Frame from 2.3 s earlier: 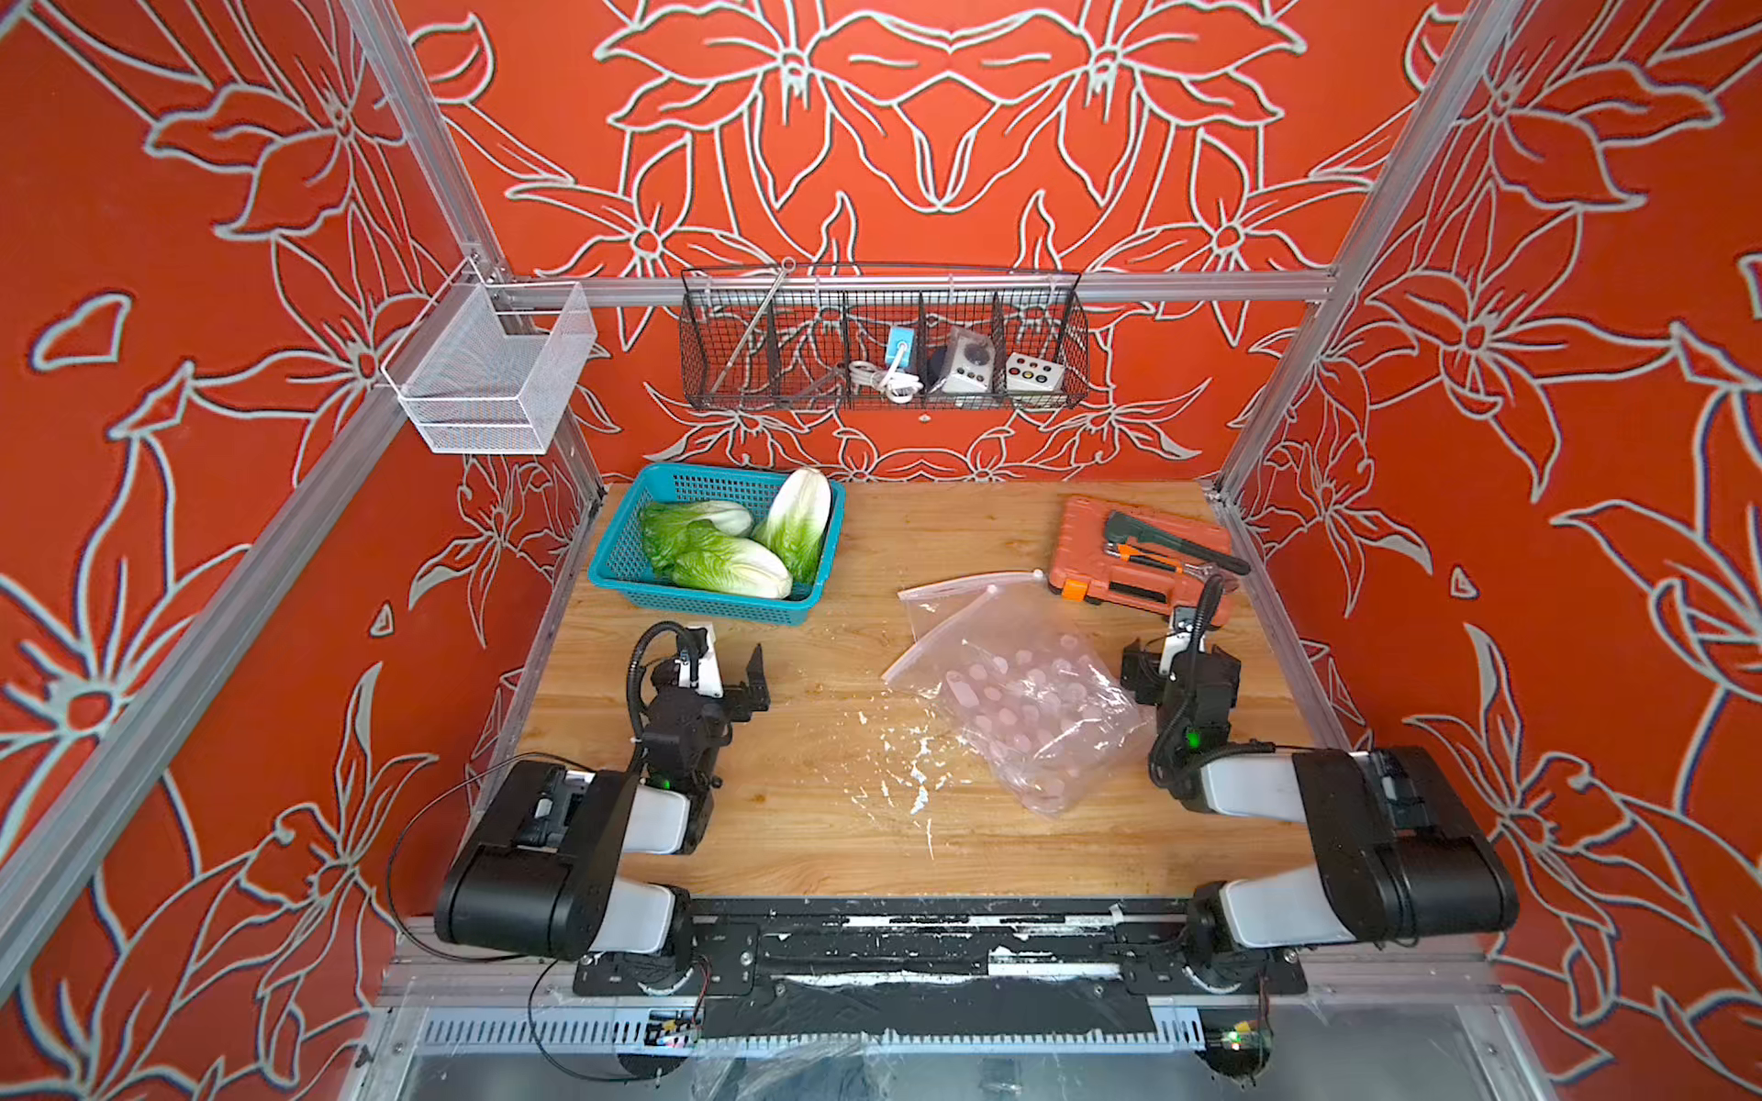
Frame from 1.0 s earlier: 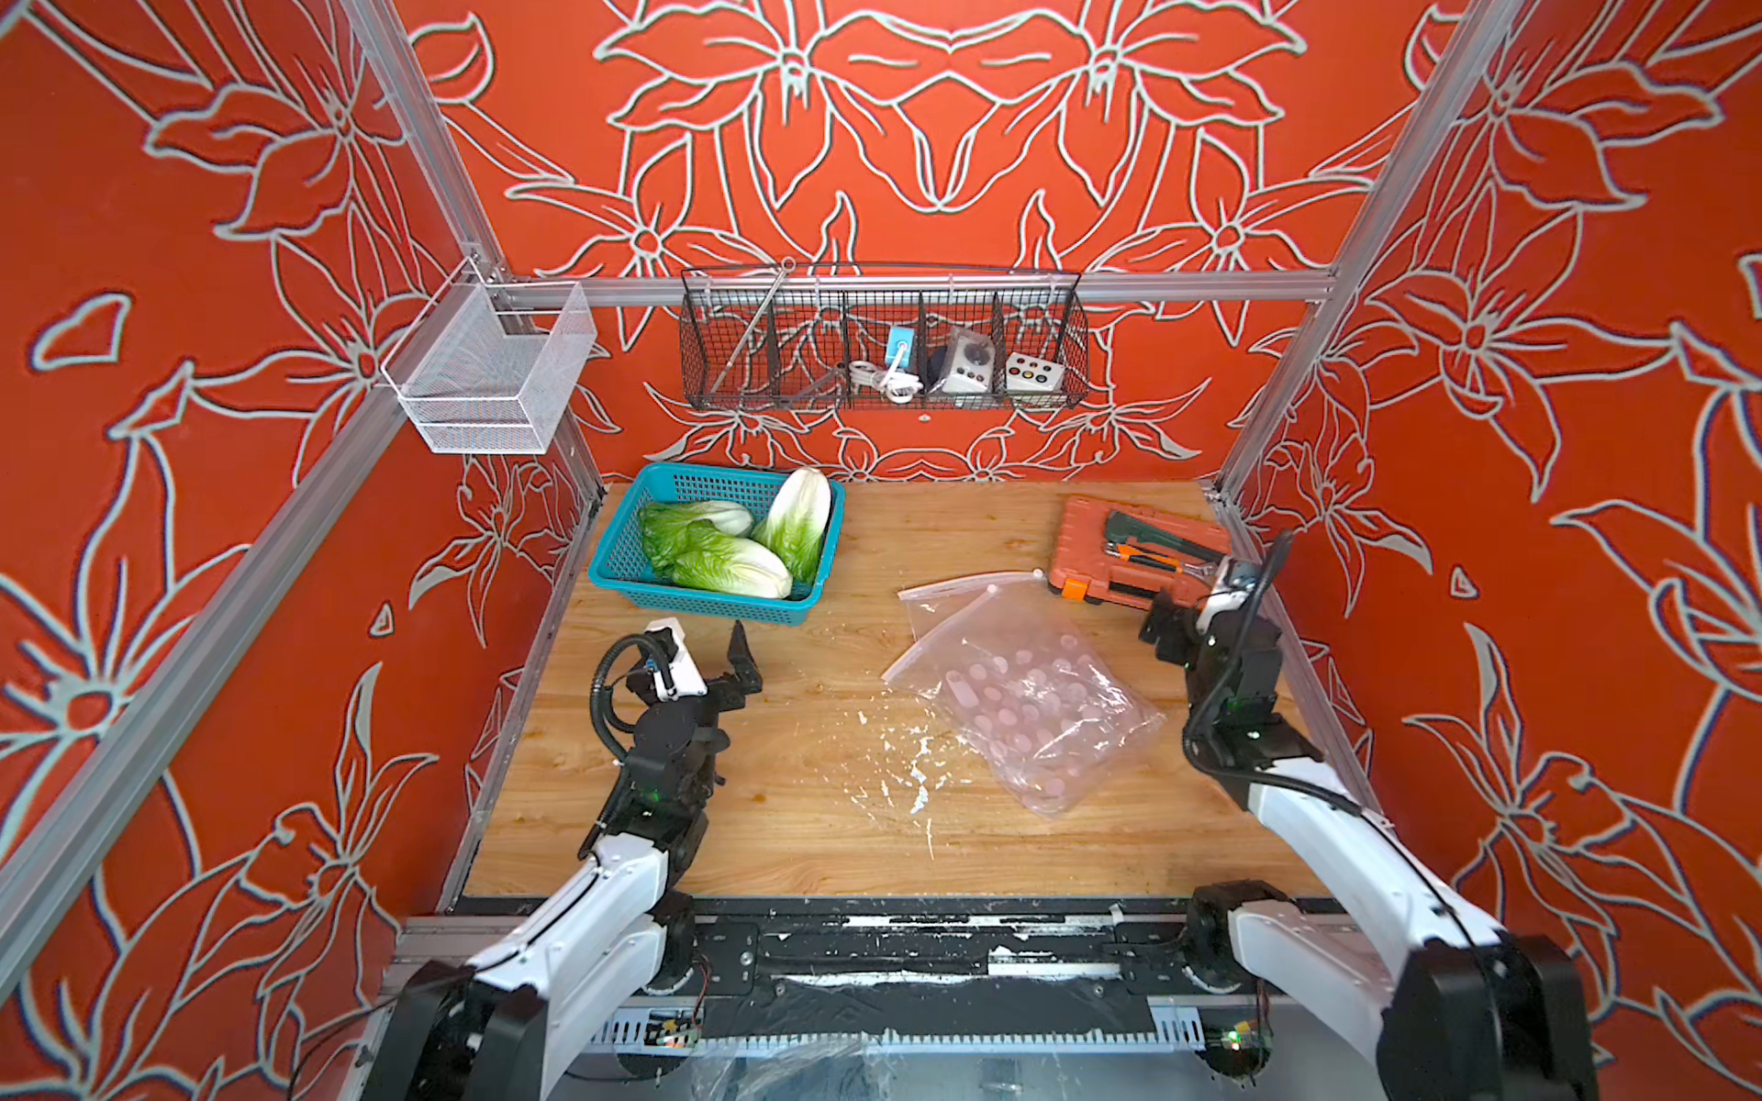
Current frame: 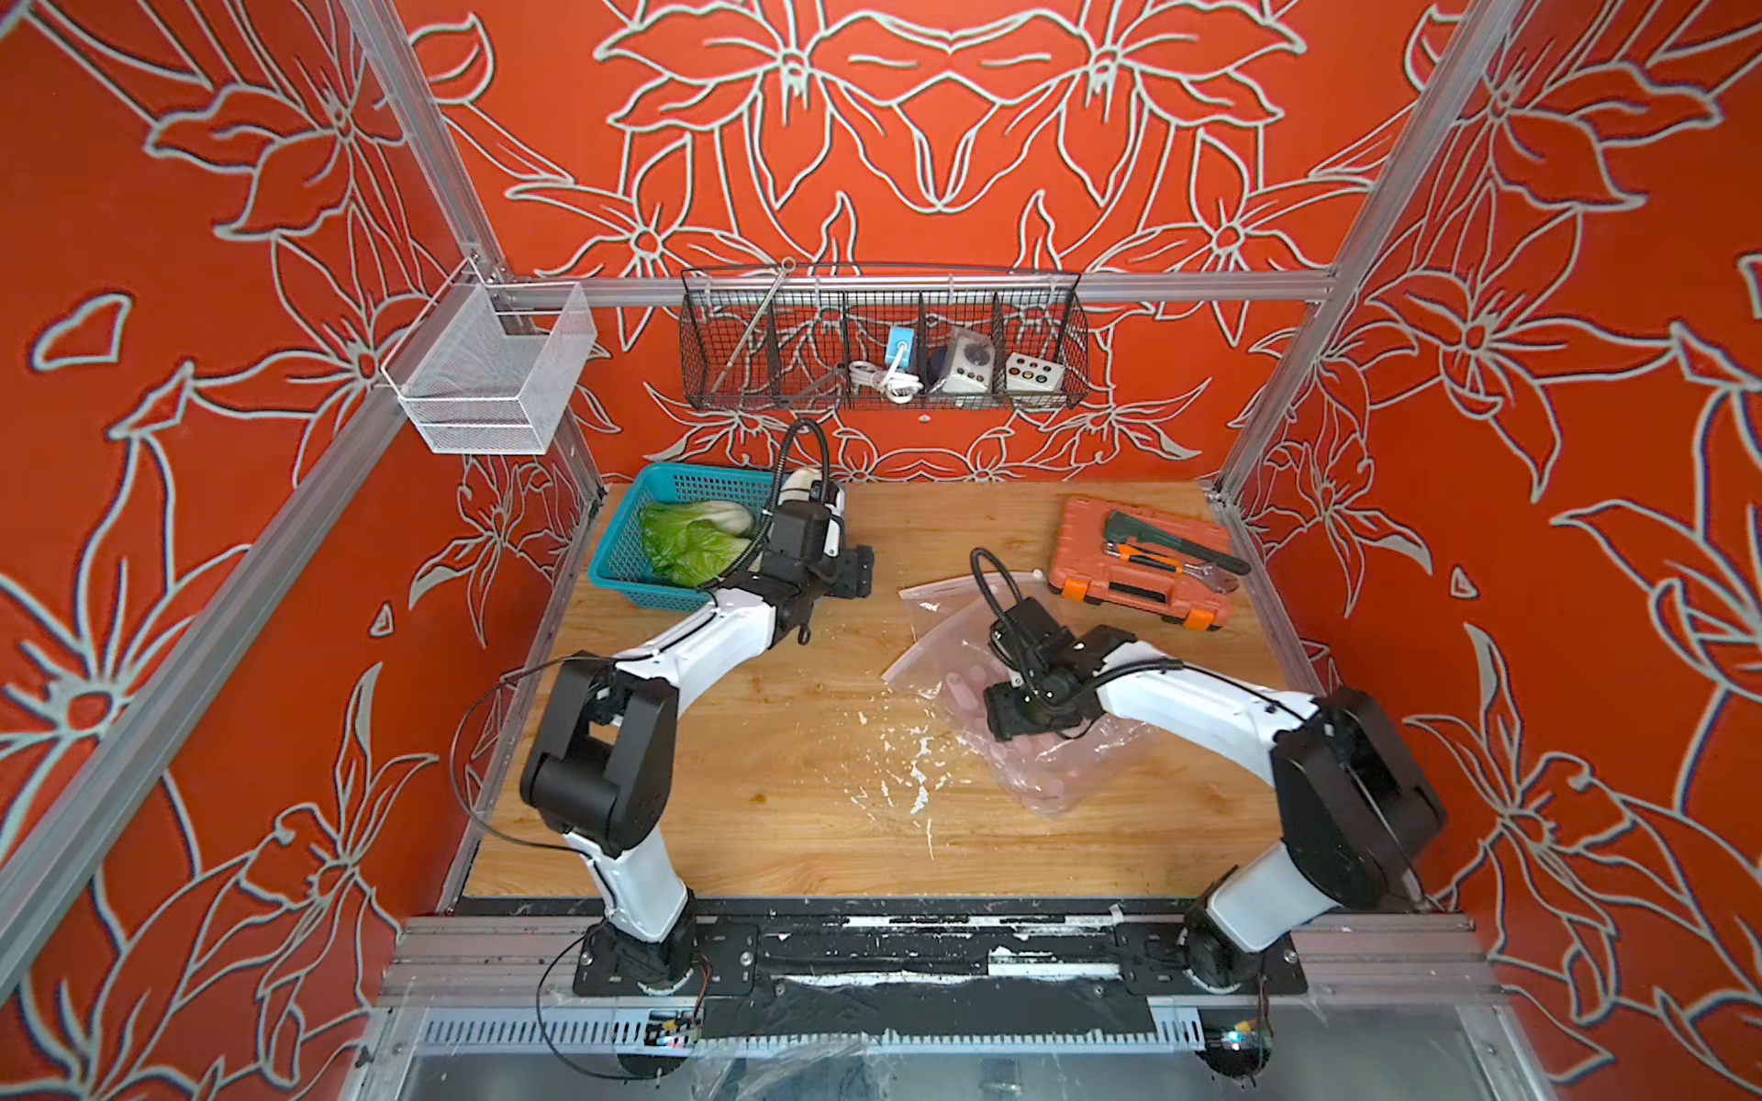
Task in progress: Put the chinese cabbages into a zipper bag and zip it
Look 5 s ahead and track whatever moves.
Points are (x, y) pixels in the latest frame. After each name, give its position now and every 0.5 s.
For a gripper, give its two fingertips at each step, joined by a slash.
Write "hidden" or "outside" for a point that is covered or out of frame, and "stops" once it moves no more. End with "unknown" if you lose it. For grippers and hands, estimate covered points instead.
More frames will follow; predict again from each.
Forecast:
teal plastic basket: (719, 539) (754, 550) (794, 559) (818, 564) stops
pink-dotted zipper bag: (1024, 680) (1041, 688) (1051, 695) (1057, 699) (1064, 678) (1004, 630) (898, 645) (890, 707) (880, 712) (869, 716) (844, 714)
pink-dotted zipper bag: (1019, 699) (1038, 699) (1048, 704) stops
chinese cabbage: (796, 523) (834, 531) (867, 538) (886, 542) stops
chinese cabbage: (724, 564) (757, 573) (804, 586) (831, 595) stops
chinese cabbage: (694, 526) (730, 537) (762, 547) (782, 553) (782, 553) (782, 553) (782, 553) (782, 553) (782, 553) (782, 553) hidden
robot's left gripper: (819, 550)/(869, 556) (868, 572)/(911, 577) (912, 552)/(955, 555) (768, 573)/(813, 566) (766, 585)/(807, 579) (760, 542)/(801, 534) (737, 557)/(781, 544) (823, 666)/(859, 658) (831, 659)/(866, 652) (830, 656)/(865, 648) (801, 572)/(844, 562)
robot's right gripper: (994, 724)/(1037, 716) (1043, 729)/(1090, 719) (1056, 683)/(1120, 678) (944, 668)/(999, 647) (992, 647)/(992, 647) (979, 528)/(980, 528) (966, 631)/(967, 631) (982, 652)/(1028, 657) (972, 598)/(1015, 592) (952, 615)/(958, 614) (921, 614)/(922, 614)

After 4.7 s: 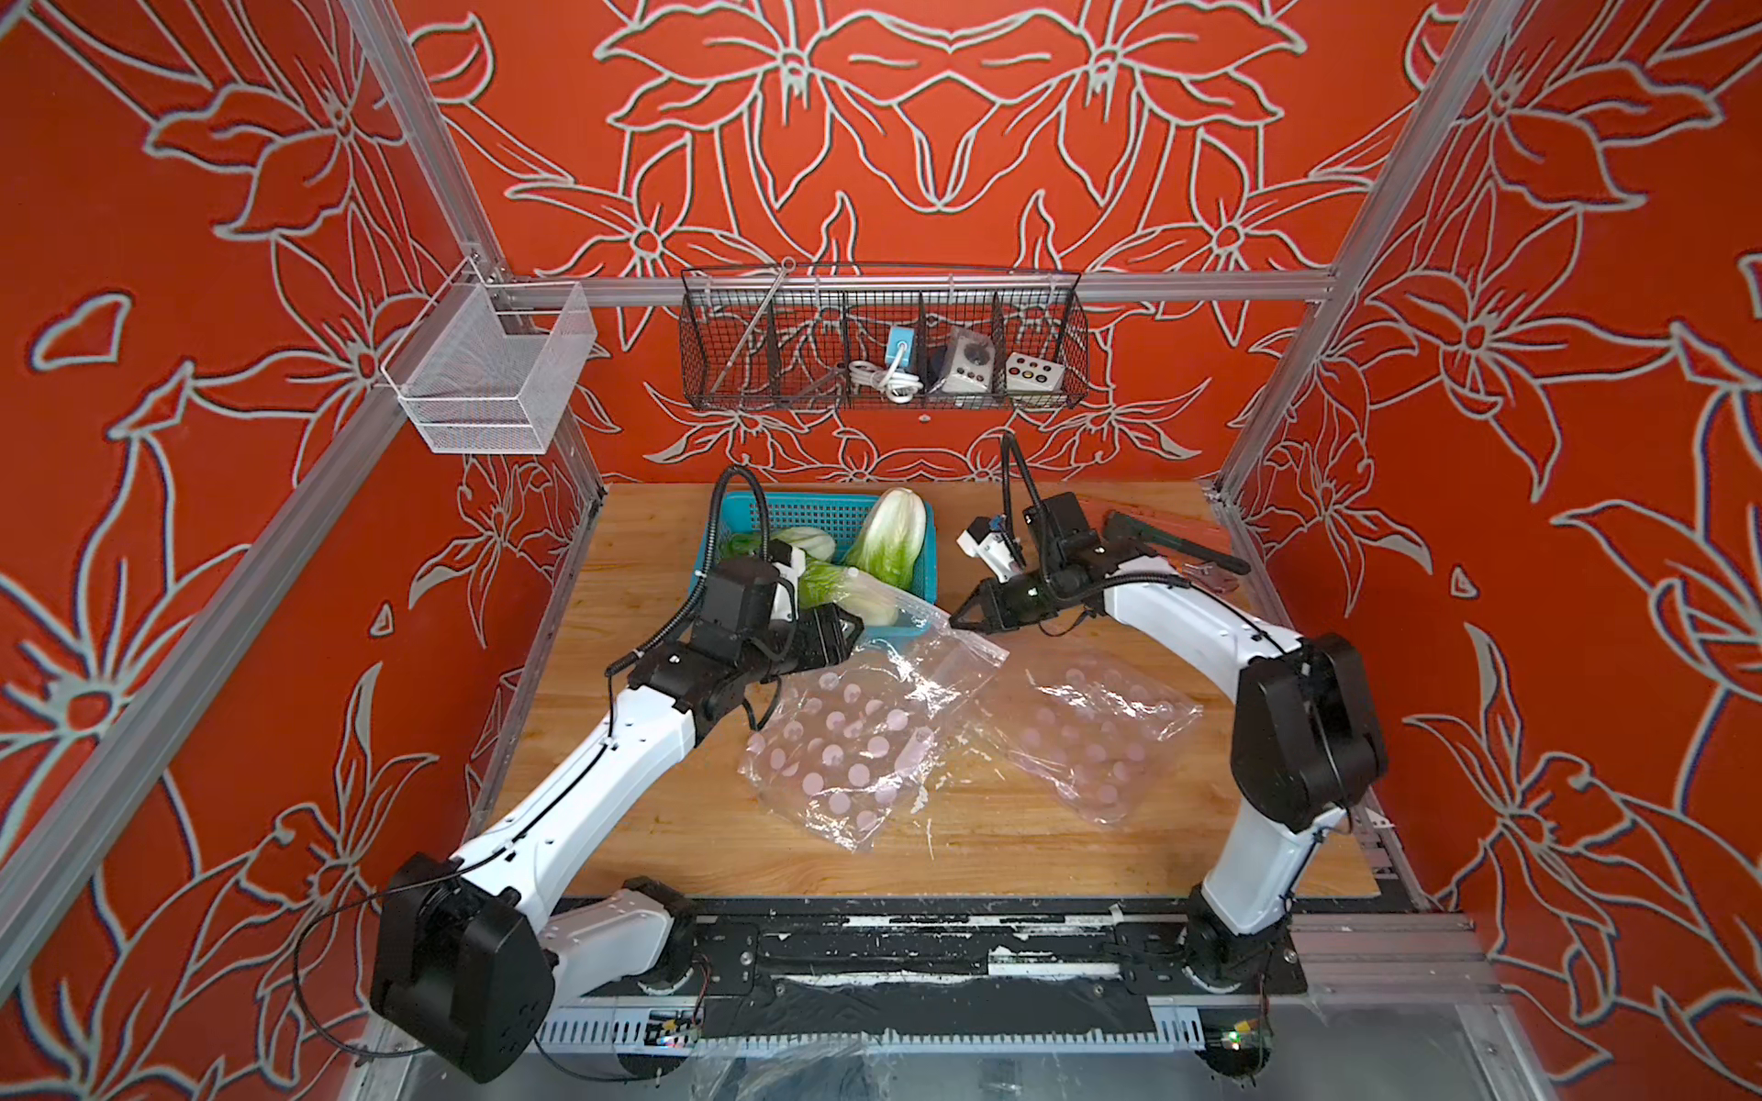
pink-dotted zipper bag: (864, 718) (831, 710) (798, 702) (795, 692) (812, 679) (829, 670) (842, 677) (840, 677) (837, 677) (779, 661) (774, 650)
robot's left gripper: (823, 633)/(860, 625) (818, 576)/(862, 566) (839, 603)/(879, 598) (860, 609)/(866, 609) (854, 594)/(856, 594) (867, 575)/(868, 576) (895, 590)/(896, 591) (895, 592)/(896, 592) (883, 580)/(884, 581) (803, 555)/(804, 555) (794, 559)/(795, 559)
robot's right gripper: (950, 623)/(951, 623) (895, 612)/(896, 612) (866, 626)/(866, 626) (848, 640)/(848, 640) (848, 631)/(849, 631) (911, 602)/(925, 602) (943, 623)/(990, 627) (939, 645)/(969, 649) (938, 636)/(960, 638) (937, 580)/(970, 581) (882, 543)/(930, 543)

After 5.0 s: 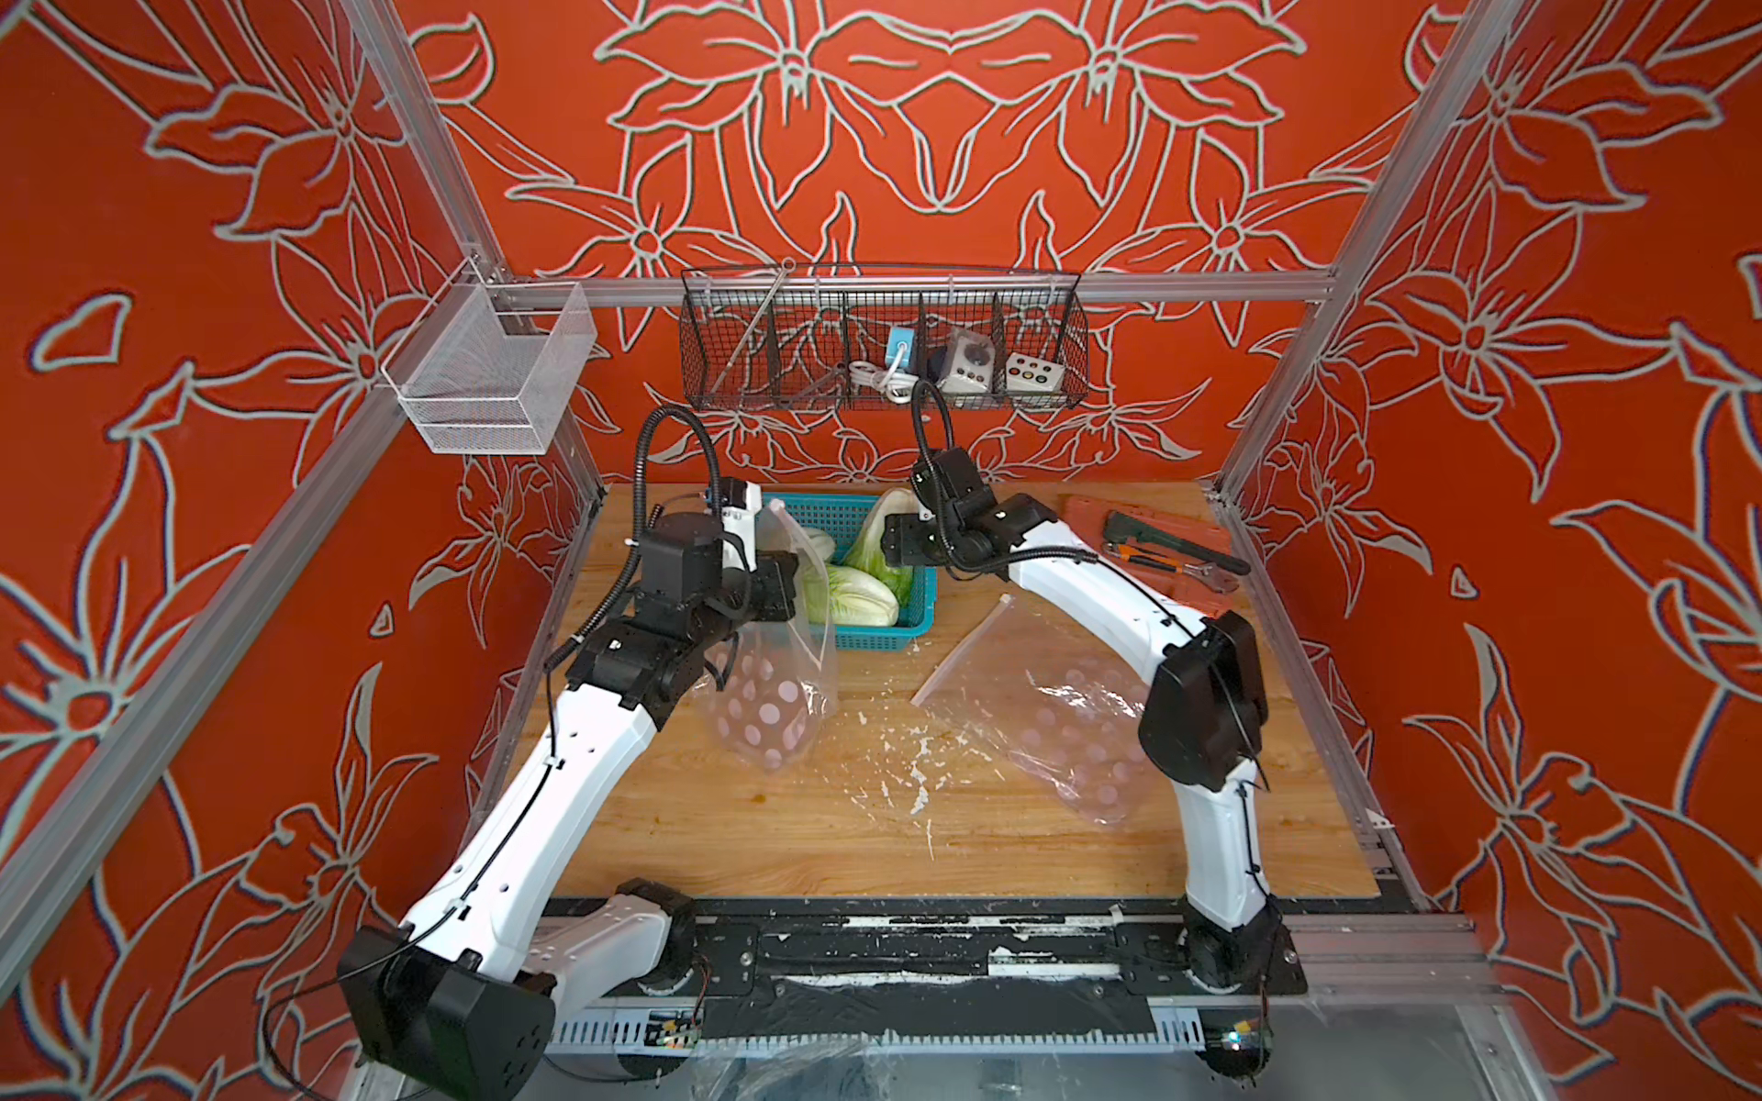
pink-dotted zipper bag: (774, 650) (776, 650) (778, 650) (778, 651) (776, 656) (776, 663) (776, 669) (786, 675) (825, 701) (800, 697) (804, 611)
chinese cabbage: (886, 542) (900, 534) (914, 525) (920, 538) (913, 572) (906, 571) (904, 567) (928, 560) (974, 586) (946, 666) (958, 655)
robot's left gripper: (794, 559)/(795, 559) (803, 564)/(804, 564) (794, 562)/(795, 562) (786, 550)/(788, 550) (790, 565)/(791, 565) (794, 567)/(796, 567) (808, 578)/(810, 578) (825, 569)/(826, 569) (897, 620)/(898, 620) (861, 602)/(862, 602) (926, 602)/(927, 602)
robot's right gripper: (882, 543)/(930, 543) (879, 552)/(905, 555) (903, 513)/(911, 512) (934, 584)/(946, 577) (874, 579)/(908, 557) (908, 587)/(957, 589) (875, 572)/(910, 585) (927, 555)/(930, 555) (985, 604)/(986, 604) (961, 671)/(962, 672) (975, 659)/(976, 660)

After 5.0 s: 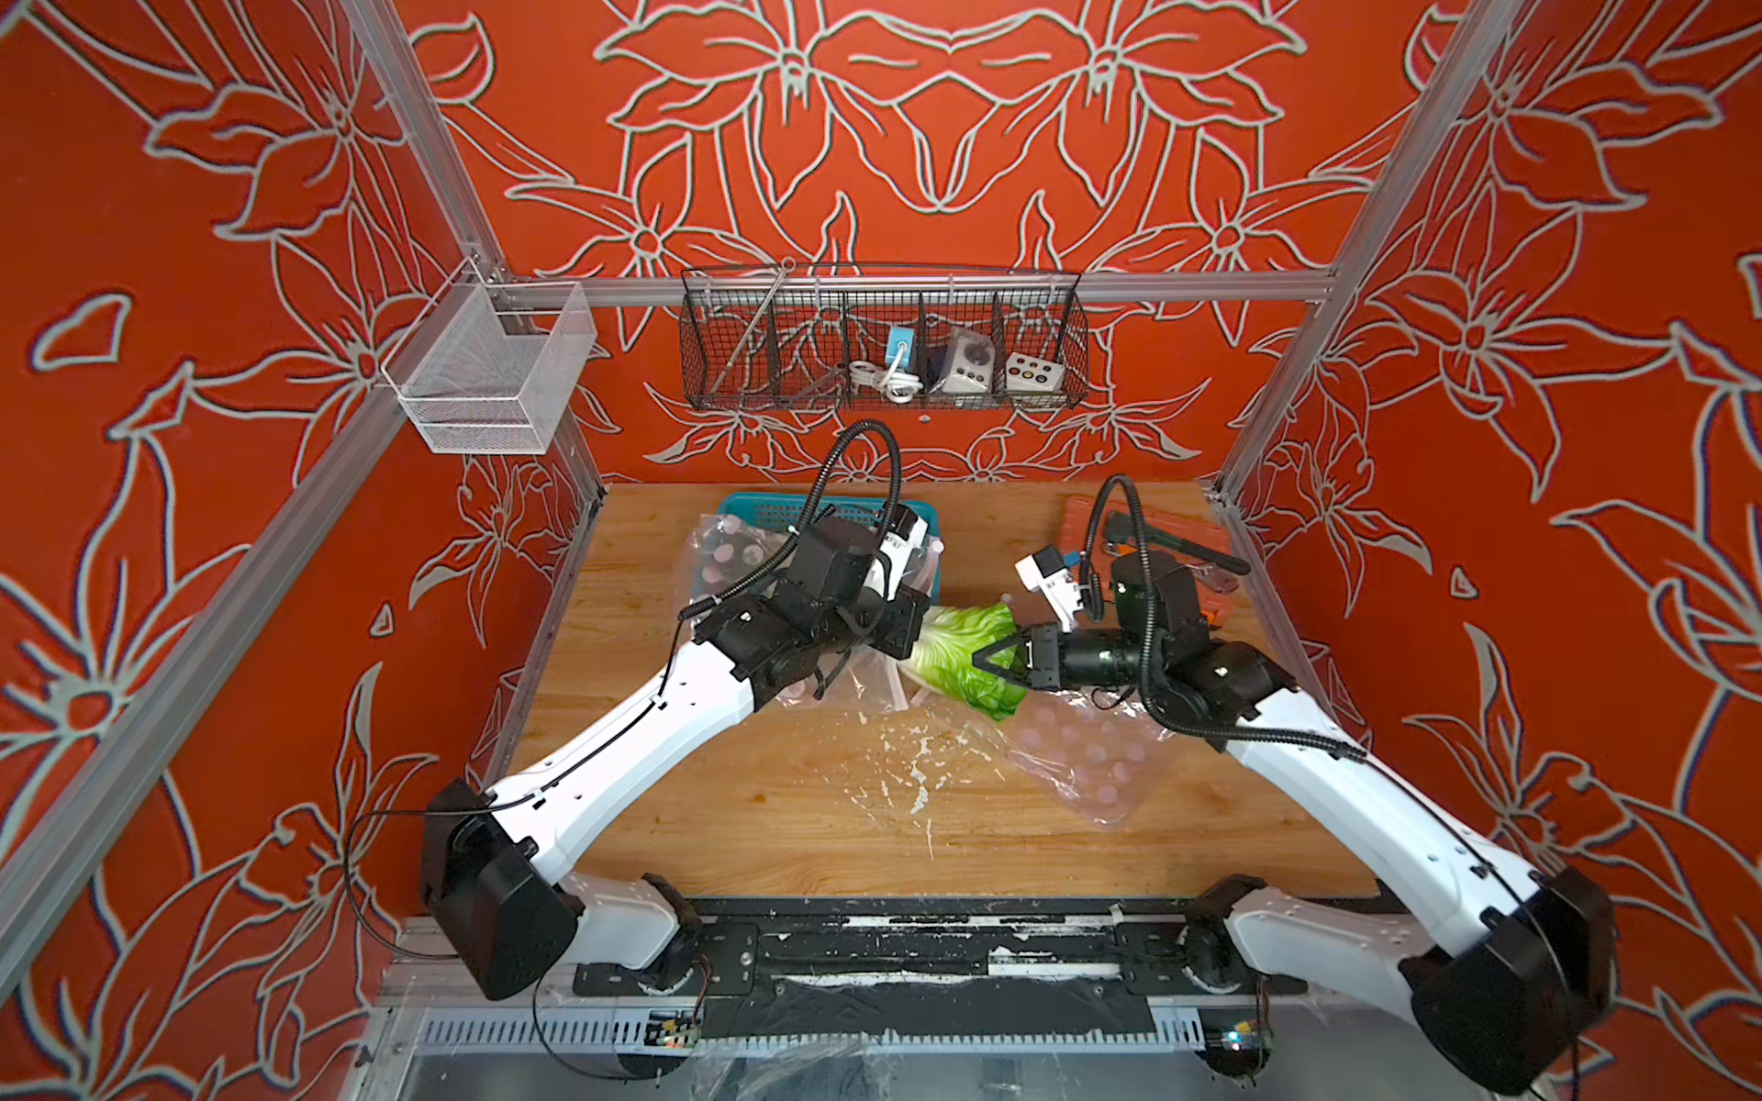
pink-dotted zipper bag: (804, 611) (831, 633) (831, 633) (820, 633) (811, 633) (824, 625) (831, 606) (847, 617) (849, 626) (838, 633) (834, 633)
chinese cabbage: (958, 655) (944, 639) (936, 628) (936, 644) (936, 656) (932, 643) (914, 625) (906, 617) (892, 627) (865, 639) (850, 643)
robot's left gripper: (926, 602)/(927, 602) (921, 604)/(922, 605) (911, 602)/(912, 603) (895, 587)/(896, 587) (888, 578)/(889, 578) (898, 594)/(899, 595) (908, 583)/(909, 583) (924, 598)/(925, 598) (921, 583)/(921, 583) (885, 565)/(886, 565) (879, 581)/(880, 581)
robot's right gripper: (975, 659)/(976, 660) (964, 640)/(964, 641) (959, 614)/(959, 615) (958, 624)/(959, 625) (971, 672)/(973, 672) (948, 636)/(949, 637) (928, 627)/(930, 628) (918, 609)/(918, 610) (894, 622)/(896, 622) (869, 626)/(892, 629) (940, 638)/(967, 643)

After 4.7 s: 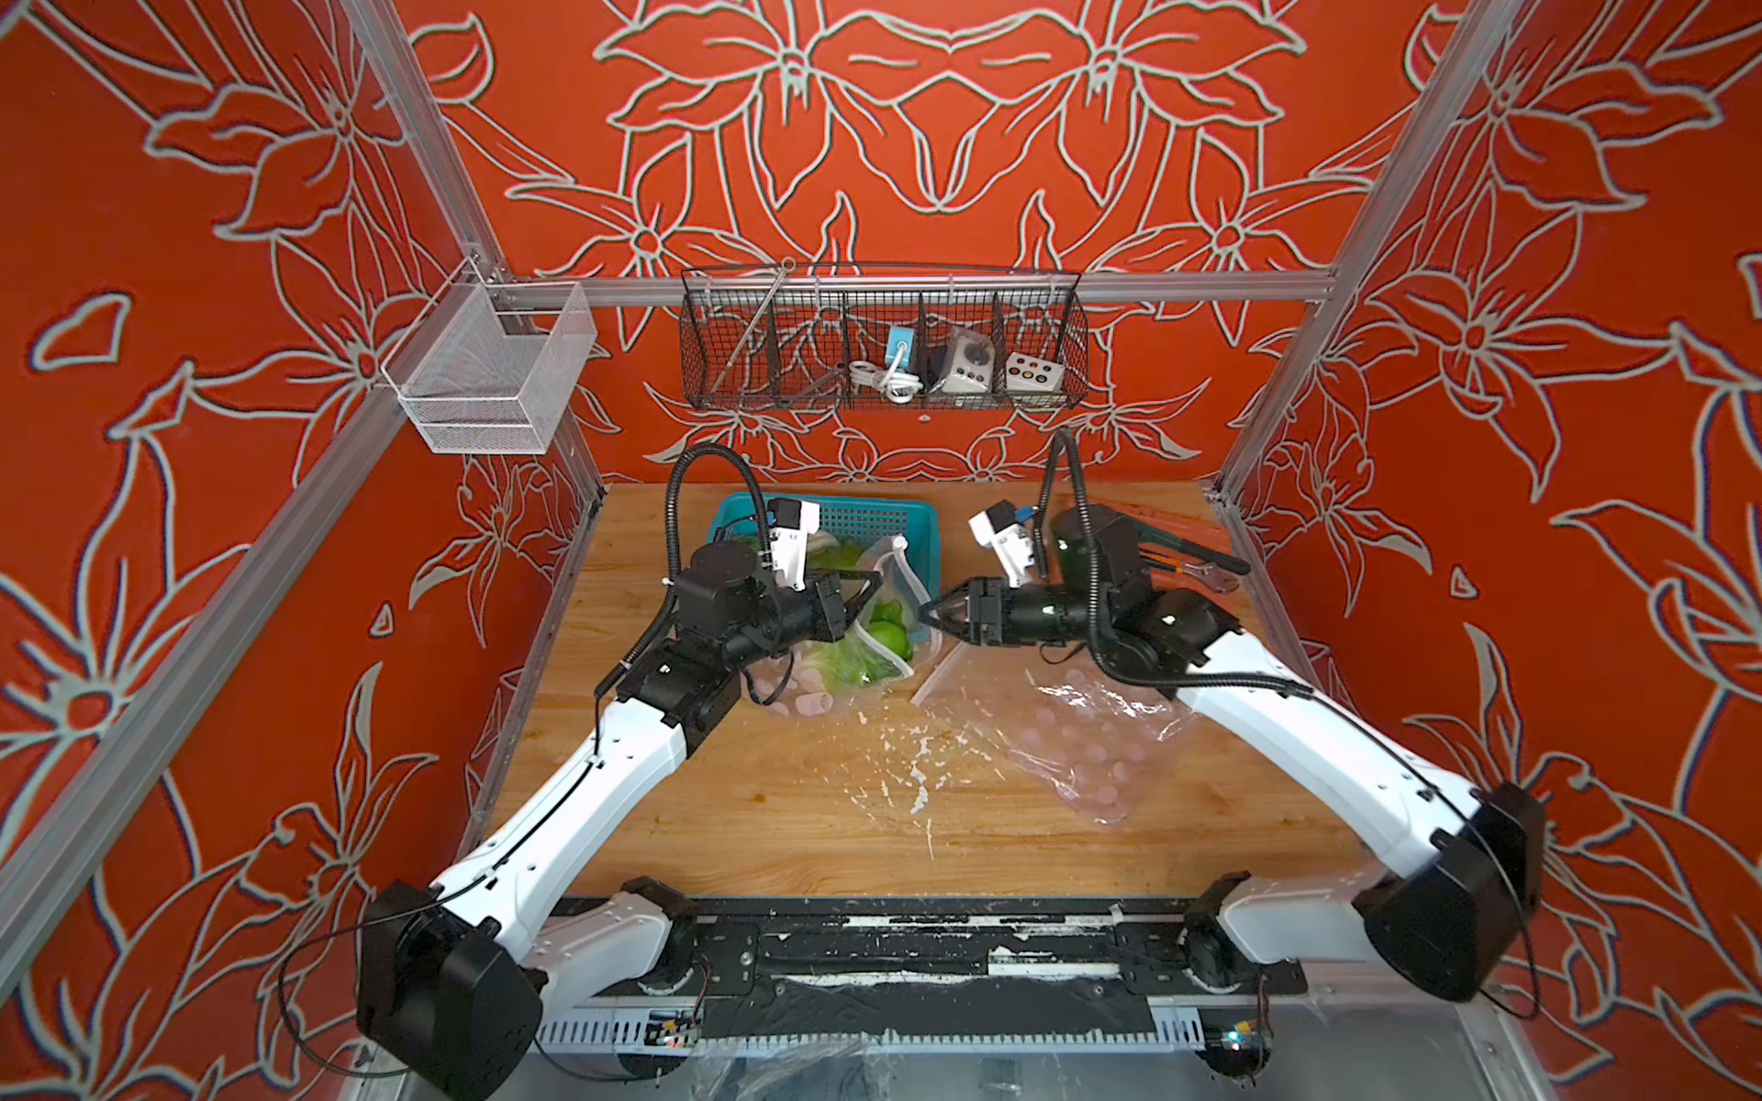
pink-dotted zipper bag: (834, 636) (834, 630) (821, 621) (792, 606) (766, 598) (767, 628) (775, 632) stops
chinese cabbage: (854, 644) (847, 643) (832, 633) (806, 638) (780, 643) (769, 666) stops
chinese cabbage: (856, 592) (856, 592) (856, 592) (856, 592) (856, 592) (856, 592) (856, 592) (863, 552) (874, 522) (869, 540) (864, 545)
robot's left gripper: (878, 578)/(879, 578) (879, 582)/(880, 582) (832, 560)/(833, 560) (797, 533)/(798, 533) (722, 497)/(723, 496) (772, 600)/(773, 600) (776, 562)/(777, 562) stops
robot's right gripper: (919, 615)/(941, 619) (932, 647)/(954, 652) (889, 610)/(890, 610) (840, 572)/(841, 572) (750, 592)/(750, 592) (827, 602)/(852, 599) (839, 603)/(887, 575) (861, 598)/(871, 593) (875, 519)/(906, 534) (912, 505)/(958, 514) (864, 533)/(918, 508)

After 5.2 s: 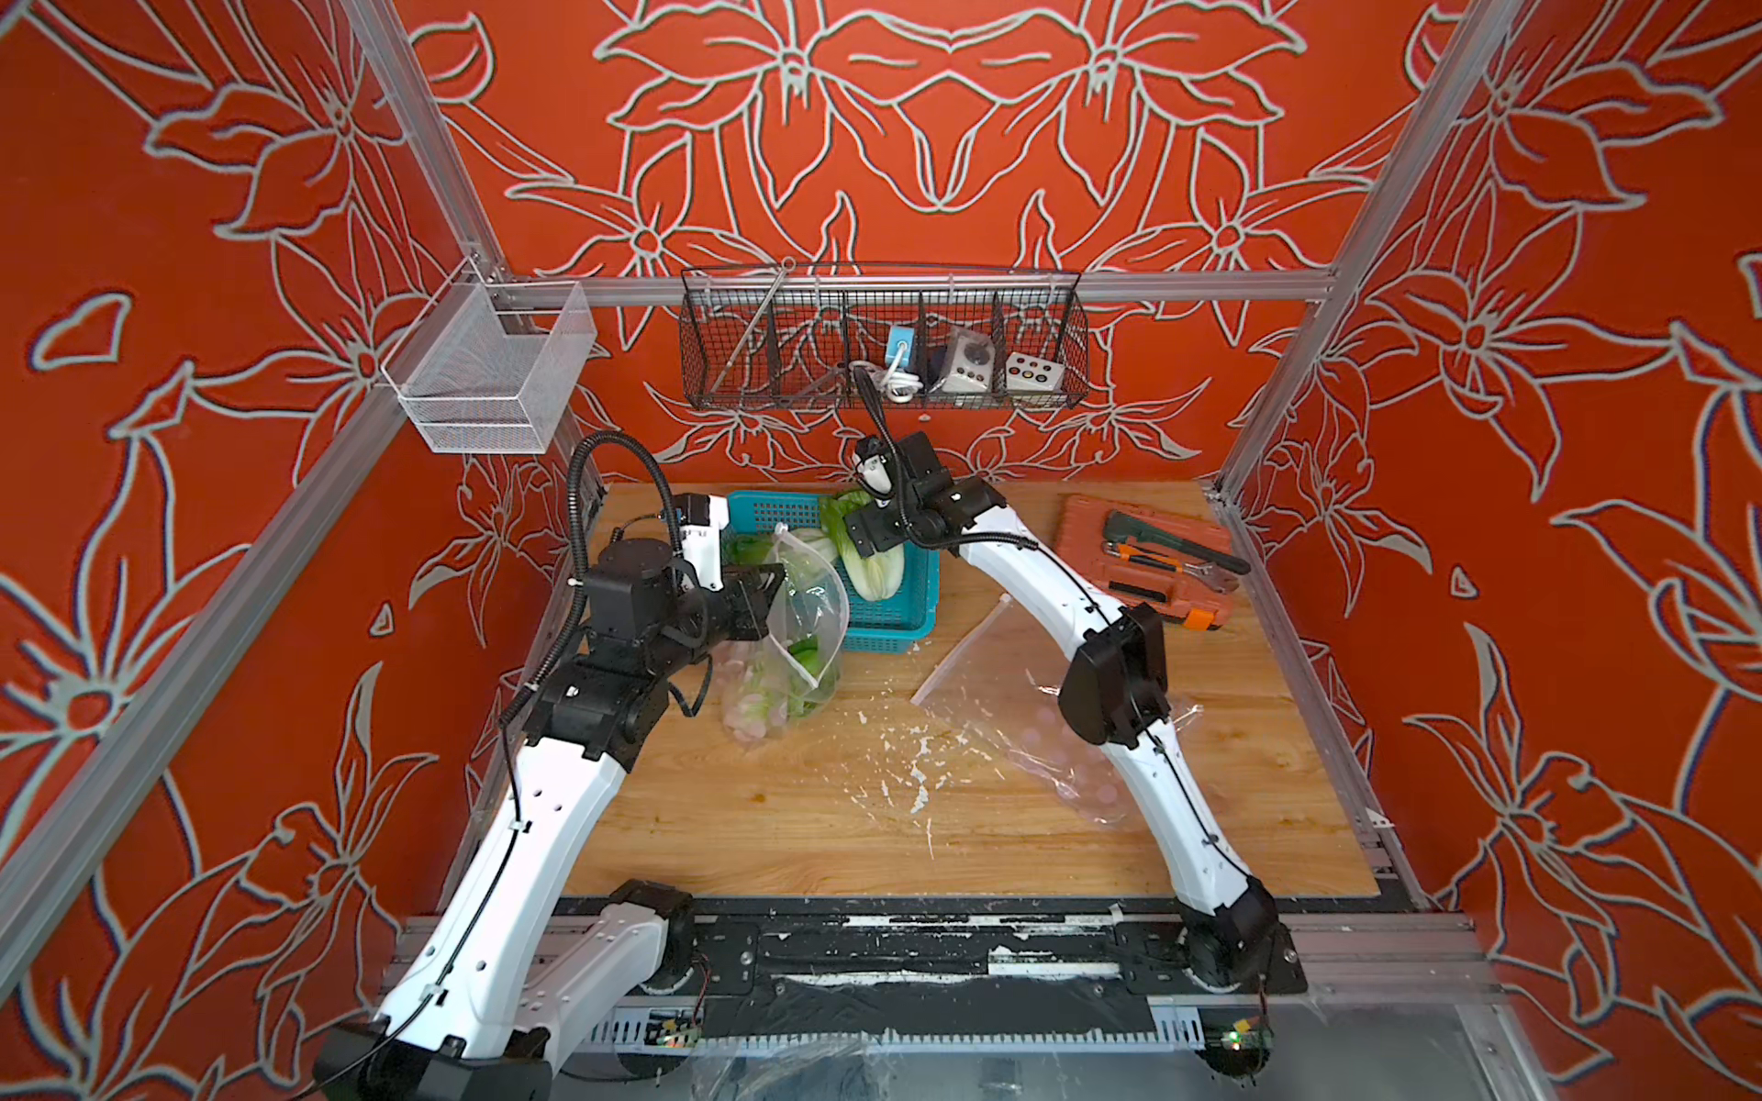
pink-dotted zipper bag: (782, 639) (788, 637) (804, 633) (820, 630) (807, 644) (820, 661) (816, 675) (812, 689) (822, 694) (827, 698) (835, 687)
chinese cabbage: (771, 680) (775, 681) (785, 683) (812, 680) (790, 688) (807, 707) (796, 712) (788, 732) (802, 740) (803, 740) (815, 731)
chinese cabbage: (864, 545) (903, 507) (950, 473) (900, 526) (864, 592) (878, 625) (875, 636) (867, 647) (879, 650) stops
robot's left gripper: (782, 570)/(782, 570) (787, 572)/(788, 572) (821, 562)/(822, 562) (822, 540)/(823, 540) (850, 554)/(851, 554) (849, 560)/(850, 560) (888, 582)/(889, 582) stops
robot's right gripper: (850, 530)/(901, 505) (875, 537)/(880, 535) (962, 485)/(967, 487) (917, 538)/(921, 540) (872, 600)/(878, 600) (887, 635)/(894, 632) (891, 628)/(897, 626) (861, 643)/(875, 640) (898, 650)/(927, 640) (903, 666)/(931, 659) (903, 652)/(906, 651)

